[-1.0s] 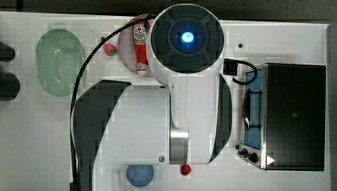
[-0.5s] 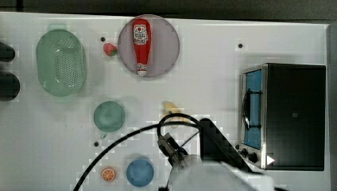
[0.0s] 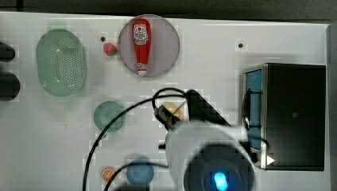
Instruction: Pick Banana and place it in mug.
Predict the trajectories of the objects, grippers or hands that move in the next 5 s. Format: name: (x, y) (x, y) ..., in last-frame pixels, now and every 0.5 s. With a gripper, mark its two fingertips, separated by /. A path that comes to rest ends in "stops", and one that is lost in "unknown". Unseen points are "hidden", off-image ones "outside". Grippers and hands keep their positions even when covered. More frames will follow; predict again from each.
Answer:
peeled yellow banana: (174, 114) hidden hidden hidden hidden (177, 116) hidden hidden hidden hidden (116, 120)
gripper: (190, 143)/(165, 118) (182, 125)/(160, 113) (184, 118)/(162, 114) (179, 124)/(159, 122) (172, 116)/(163, 115) (178, 117)/(169, 116) (183, 116)/(170, 114) (118, 130)/(104, 128) (86, 146)/(75, 143) (95, 134)/(86, 130) (115, 129)/(97, 118)

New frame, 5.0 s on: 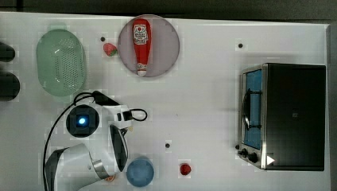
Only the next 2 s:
gripper: (115, 129)/(97, 118) (117, 127)/(96, 114) (138, 111)/(113, 87) (201, 124)/(180, 90) (207, 126)/(190, 95)

